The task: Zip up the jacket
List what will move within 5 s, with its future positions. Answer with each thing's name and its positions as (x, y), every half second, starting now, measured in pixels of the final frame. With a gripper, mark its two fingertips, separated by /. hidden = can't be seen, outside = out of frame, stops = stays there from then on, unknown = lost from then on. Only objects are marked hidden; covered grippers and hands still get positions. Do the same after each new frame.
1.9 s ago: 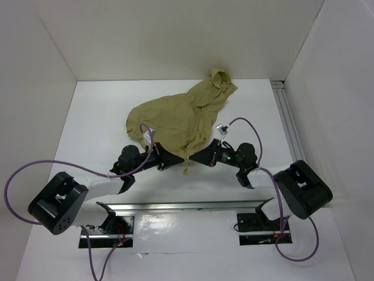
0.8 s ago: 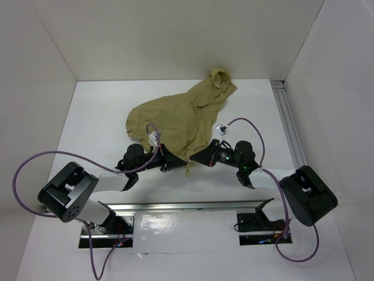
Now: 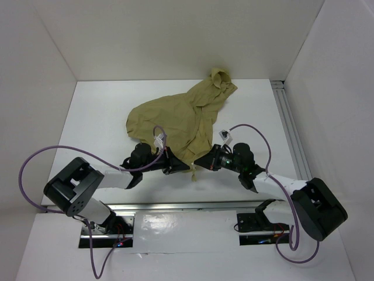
robot's left gripper: (189, 167)/(189, 167) (190, 172)/(190, 172) (192, 174)/(192, 174) (185, 179)/(185, 179) (177, 182)/(177, 182) stops
robot's right gripper: (195, 161)/(195, 161) (196, 161)/(197, 161) (198, 162)/(203, 162) (198, 174)/(203, 172) (188, 186)/(195, 180) (180, 190)/(187, 182) (177, 193)/(184, 185) (179, 189)/(182, 185) (181, 187)/(182, 187) (182, 186)/(182, 186) (182, 183)/(182, 183)

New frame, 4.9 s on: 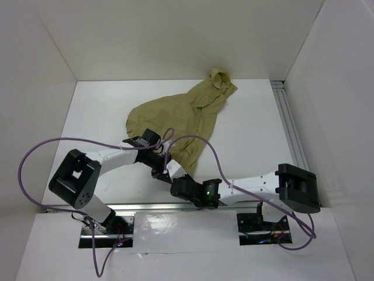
robot's right gripper: (182, 184)/(182, 184) (182, 181)/(182, 181) (180, 183)/(180, 183) (180, 185)/(181, 184) (180, 185)/(180, 185) (179, 185)/(179, 184) (180, 184)/(180, 184) (177, 185)/(180, 182) (175, 187)/(182, 180) (176, 188)/(181, 183) (180, 186)/(181, 185)

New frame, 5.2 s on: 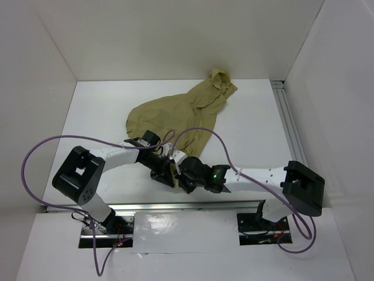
robot's left gripper: (173, 186)/(173, 186) (174, 185)/(174, 185) (164, 178)/(174, 174) (165, 193)/(174, 187) (173, 186)/(179, 182) (175, 182)/(177, 181) (176, 180)/(176, 180) (177, 180)/(177, 180) (179, 182)/(179, 182) (181, 185)/(181, 185) (178, 188)/(178, 188)
robot's right gripper: (180, 185)/(180, 185) (181, 184)/(181, 184) (181, 184)/(181, 184) (181, 182)/(181, 182) (181, 181)/(181, 181) (181, 181)/(181, 181) (181, 180)/(181, 180) (183, 176)/(183, 176) (182, 172)/(182, 172) (184, 169)/(184, 169) (184, 164)/(184, 164)

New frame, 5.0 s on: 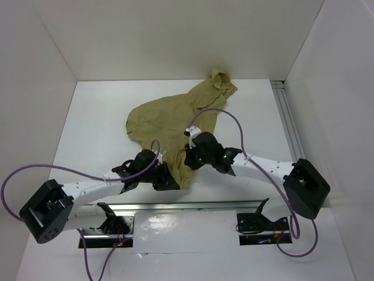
robot's right gripper: (185, 163)/(185, 163) (184, 181)/(186, 178) (182, 176)/(188, 170) (180, 187)/(186, 179) (177, 182)/(183, 175) (174, 182)/(178, 177) (173, 184)/(177, 178) (174, 184)/(177, 180) (176, 184)/(178, 181) stops

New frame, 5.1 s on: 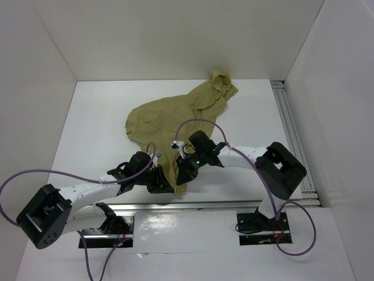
robot's left gripper: (173, 191)/(173, 191) (173, 190)/(173, 190) (174, 186)/(174, 186) (175, 184)/(175, 184) (171, 188)/(175, 185) (171, 182)/(178, 177) (174, 176)/(178, 173) (176, 175)/(176, 175) (176, 178)/(176, 178) (175, 182)/(175, 182) (173, 183)/(173, 183)
robot's right gripper: (177, 184)/(177, 184) (177, 185)/(177, 185) (178, 178)/(178, 178) (179, 175)/(179, 175) (181, 171)/(181, 171) (179, 170)/(179, 170) (179, 171)/(179, 171) (178, 173)/(178, 173) (179, 171)/(179, 171) (182, 165)/(182, 165) (198, 119)/(198, 119)

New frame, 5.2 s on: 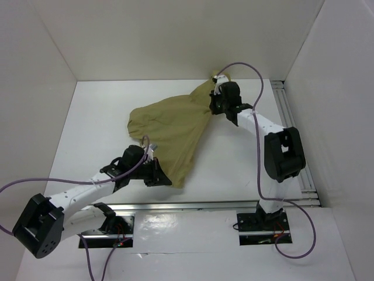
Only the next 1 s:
robot's left gripper: (171, 183)/(171, 183) (163, 182)/(163, 182) (162, 183)/(162, 183)
robot's right gripper: (211, 106)/(211, 106) (219, 91)/(219, 91) (242, 68)/(242, 68)

